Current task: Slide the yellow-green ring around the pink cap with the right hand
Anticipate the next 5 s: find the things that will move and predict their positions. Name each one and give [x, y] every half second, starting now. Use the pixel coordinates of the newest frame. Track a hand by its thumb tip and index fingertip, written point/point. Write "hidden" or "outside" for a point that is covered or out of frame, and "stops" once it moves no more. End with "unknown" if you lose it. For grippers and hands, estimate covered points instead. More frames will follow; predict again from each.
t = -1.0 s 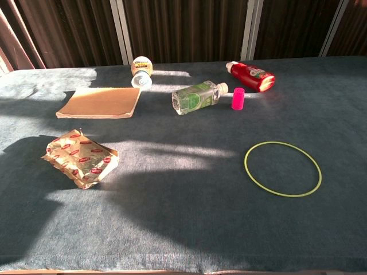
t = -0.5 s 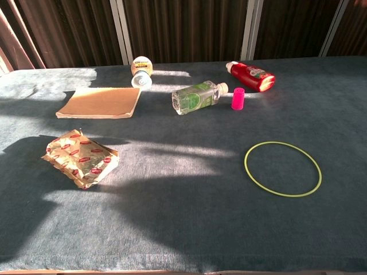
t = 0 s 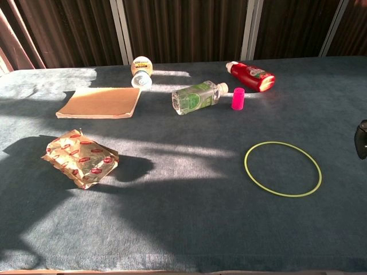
yellow-green ring: [283, 169] [283, 169] [283, 169] [287, 164] [297, 137] [270, 100] [241, 98] [232, 100] [234, 101] [236, 103] [239, 108]
right robot hand: [366, 169]/[362, 158] [329, 184]/[321, 173] [317, 190]/[312, 180] [315, 186]/[313, 181] [312, 167]/[311, 162] [277, 124]/[278, 120] [244, 118]/[245, 115] [232, 123]/[234, 120] [234, 125]/[236, 121] [239, 123]/[239, 119] [245, 121]/[242, 116]

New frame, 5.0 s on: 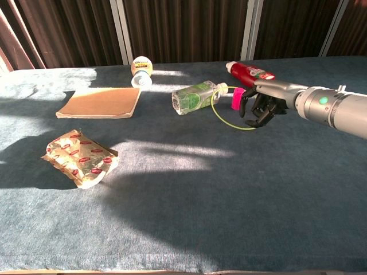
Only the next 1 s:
yellow-green ring: [239, 108] [239, 118] [239, 119]
right robot hand: [245, 121]/[242, 116] [295, 97]/[287, 85] outside

